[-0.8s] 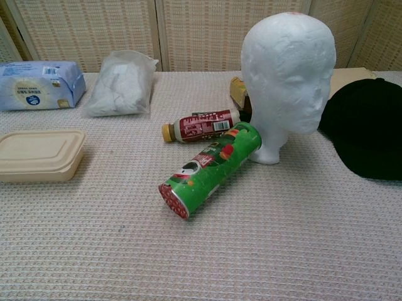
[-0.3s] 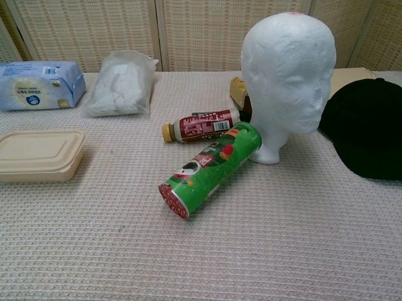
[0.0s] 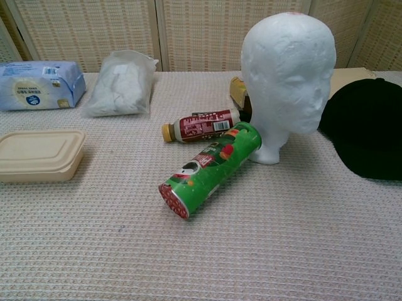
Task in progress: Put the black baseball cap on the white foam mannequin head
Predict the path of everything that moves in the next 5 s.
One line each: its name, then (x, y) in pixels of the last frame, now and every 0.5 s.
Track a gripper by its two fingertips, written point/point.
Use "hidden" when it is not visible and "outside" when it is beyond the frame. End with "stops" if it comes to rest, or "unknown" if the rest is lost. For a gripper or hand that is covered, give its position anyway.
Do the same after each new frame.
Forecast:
black baseball cap: (372, 127) (372, 127) (372, 127) (372, 127) (372, 127) (371, 125) (368, 113) (363, 102) (362, 88) (374, 65) (362, 25)

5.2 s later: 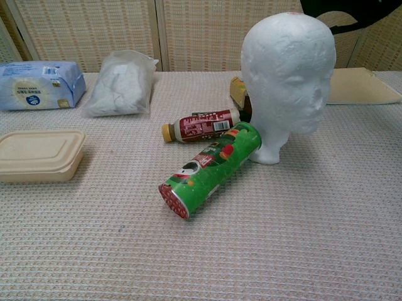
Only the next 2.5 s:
black baseball cap: (349, 5) (291, 6) (286, 13) (289, 39) (304, 55) (304, 56)
black robot gripper: outside outside outside (364, 8)/(369, 19) (367, 56)/(368, 65) outside

